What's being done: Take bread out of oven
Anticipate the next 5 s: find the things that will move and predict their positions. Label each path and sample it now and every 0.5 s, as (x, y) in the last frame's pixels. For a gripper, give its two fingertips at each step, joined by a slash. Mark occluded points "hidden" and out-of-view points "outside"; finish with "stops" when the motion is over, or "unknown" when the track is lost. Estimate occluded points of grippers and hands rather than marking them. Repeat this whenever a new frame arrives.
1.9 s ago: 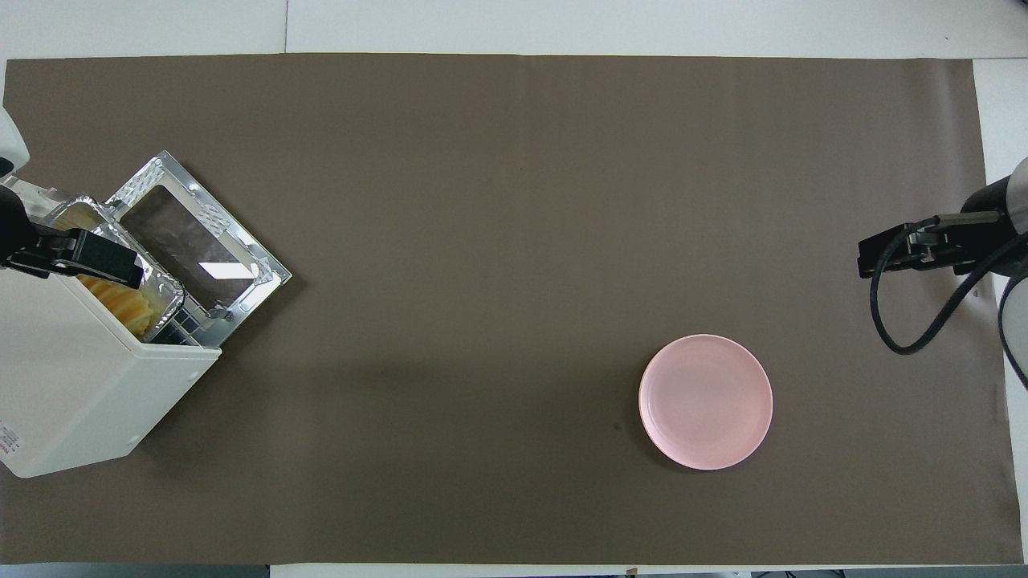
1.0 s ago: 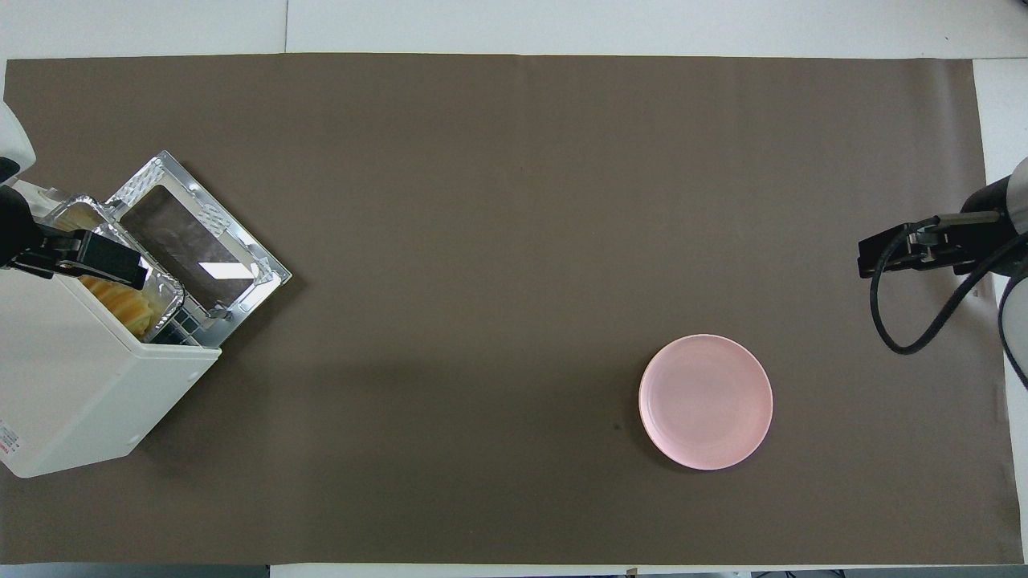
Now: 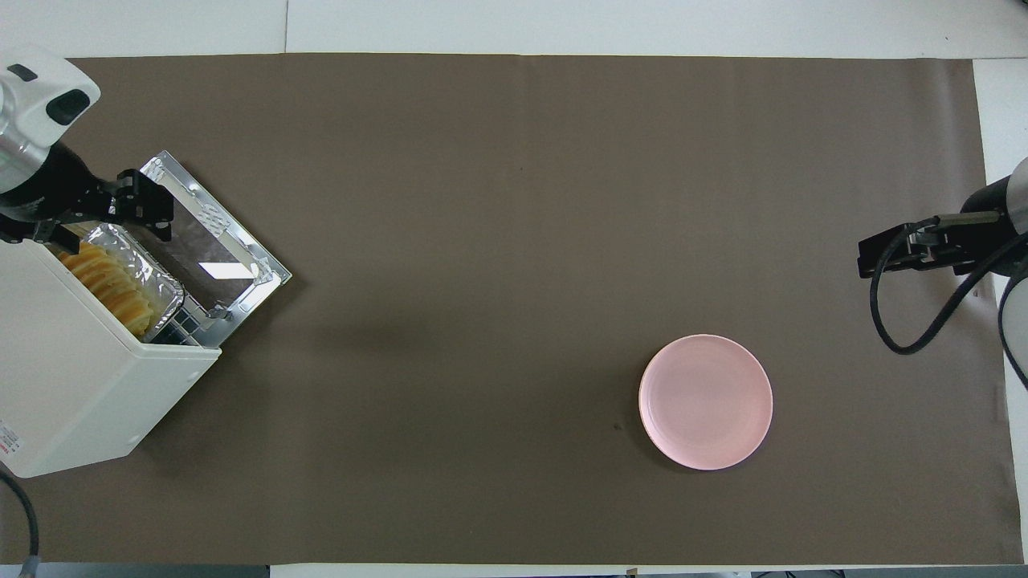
aluminium foil tray: (109, 273) (109, 273) (109, 273) (109, 273) (109, 273) (109, 273) (109, 271) (147, 243) (265, 224) (387, 244) (447, 249)
golden ridged bread loaf: (106, 283) (106, 283) (106, 283) (106, 283) (106, 283) (106, 283) (106, 280) (146, 248) (266, 231) hidden (432, 247)
robot's left gripper: (163, 229)/(76, 242) (193, 185)/(122, 221) (188, 203)/(126, 239) (190, 223)/(129, 257) (189, 237)/(130, 272) (178, 247)/(139, 271) (167, 268)/(156, 275) (188, 238)/(186, 239) (323, 199)/(322, 200) (455, 252)/(454, 252) (494, 278)/(493, 279)

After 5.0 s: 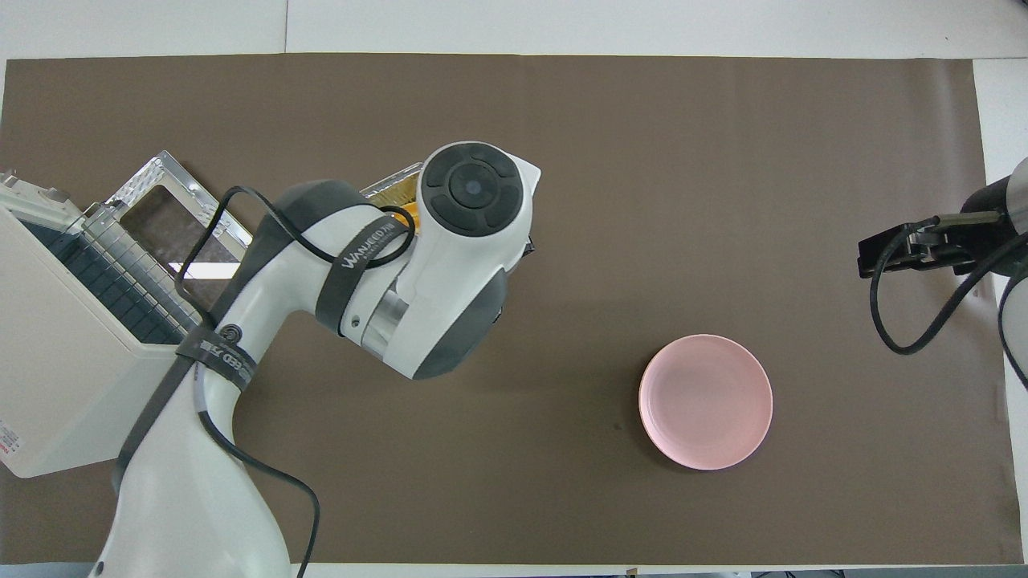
aluminium foil tray: (439, 246) (516, 281) (541, 286) (560, 290) (564, 294) (564, 294) (564, 294) (564, 294) (564, 294) (571, 280) (649, 253)
golden ridged bread loaf: (432, 247) hidden hidden (554, 289) hidden (556, 292) (556, 292) (556, 292) (556, 292) (566, 278) (639, 252)
robot's left gripper: (484, 270)/(483, 270) (566, 297)/(565, 297) (588, 302)/(587, 302) (610, 300)/(603, 302) (606, 267)/(552, 284) (361, 198)/(277, 208) (160, 216)/(67, 219) (98, 281)/(7, 277) (124, 288)/(37, 280) (131, 286)/(45, 277) (121, 286)/(33, 277)
robot's right gripper: (953, 264)/(865, 267) (953, 264)/(865, 267) (957, 264)/(869, 266) (955, 265)/(867, 267) (939, 253)/(854, 255) (787, 239)/(716, 249) (663, 279)/(601, 285) (642, 296)/(586, 301) (624, 314)/(596, 316) (614, 309)/(612, 309) (723, 262)/(722, 262)

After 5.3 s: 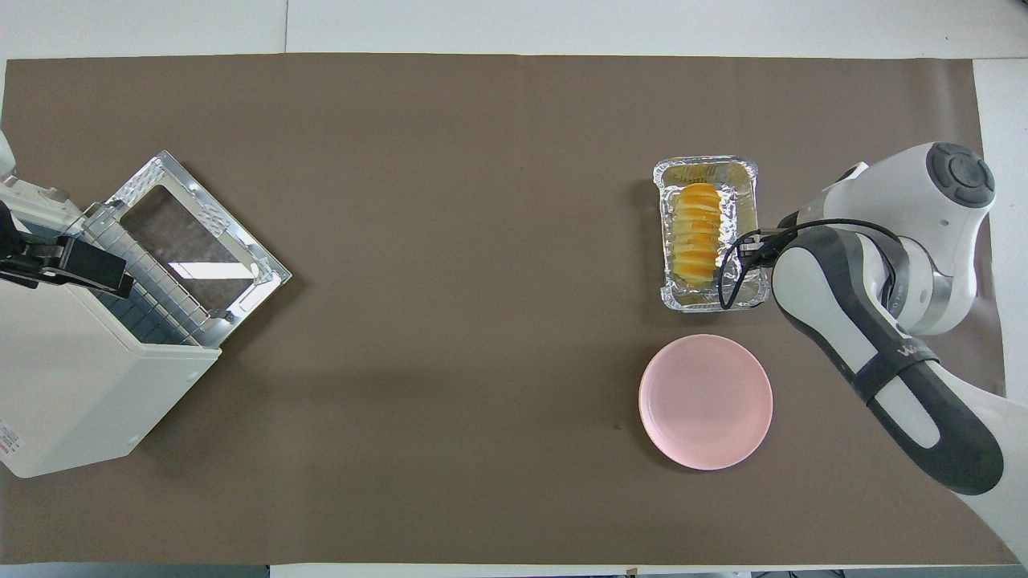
golden ridged bread loaf: (696, 233) (691, 238) (691, 238) (691, 238) (691, 238) (692, 237) (704, 237) (736, 286) (738, 366) (724, 404) (712, 403)
robot's right gripper: (744, 267)/(743, 266) (766, 258)/(733, 257) (737, 246)/(681, 245) (738, 256)/(684, 254) (729, 264)/(681, 262) (700, 263)/(688, 263) (702, 257)/(697, 257) (743, 310)/(737, 310) (751, 418)/(746, 419) (731, 427)/(725, 428) (717, 429)/(712, 429)

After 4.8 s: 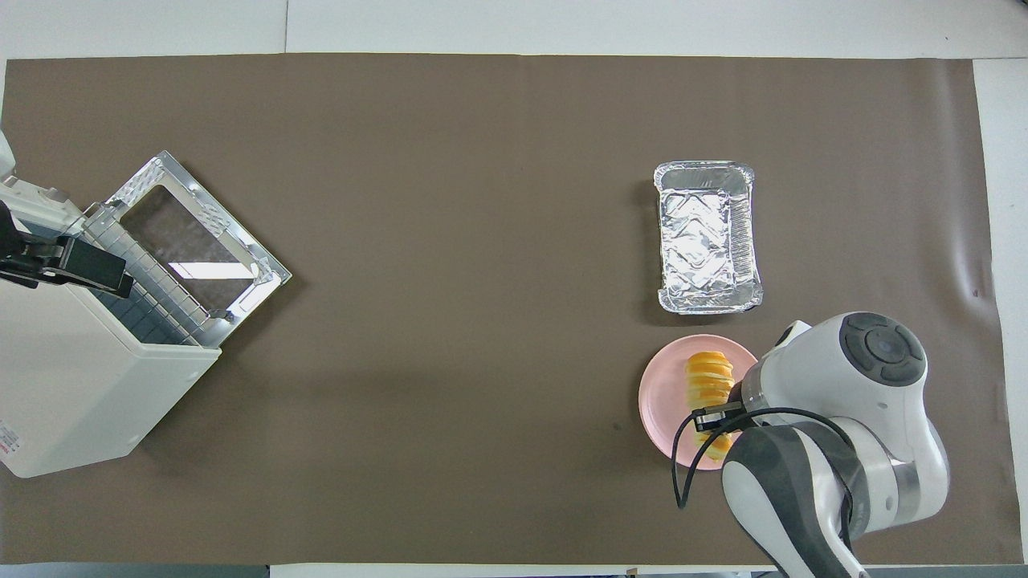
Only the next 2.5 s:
robot's right gripper: (717, 429)/(712, 430) (727, 428)/(702, 430) (767, 385)/(703, 389) (878, 295)/(795, 301) (906, 270)/(821, 271) (915, 275)/(830, 276)

